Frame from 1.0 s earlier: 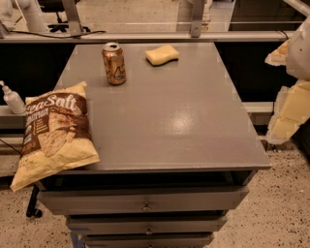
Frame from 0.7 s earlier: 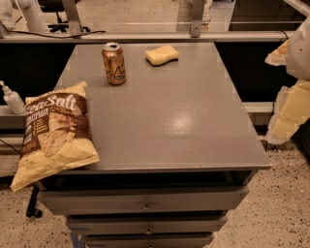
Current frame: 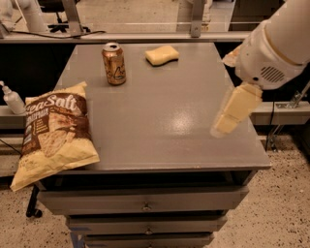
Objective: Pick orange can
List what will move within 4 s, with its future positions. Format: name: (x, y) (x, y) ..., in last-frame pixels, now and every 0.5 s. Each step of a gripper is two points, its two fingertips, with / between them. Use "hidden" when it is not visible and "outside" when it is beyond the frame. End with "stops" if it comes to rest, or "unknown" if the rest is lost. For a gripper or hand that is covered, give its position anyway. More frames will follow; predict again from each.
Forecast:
robot gripper: (216, 134)/(224, 61) (178, 126)/(193, 59) (141, 118)/(162, 58) (116, 113)/(143, 56) (114, 107)/(145, 55) (109, 98)/(144, 54) (102, 88)/(139, 51) (98, 78)/(130, 49) (99, 67)/(118, 50)

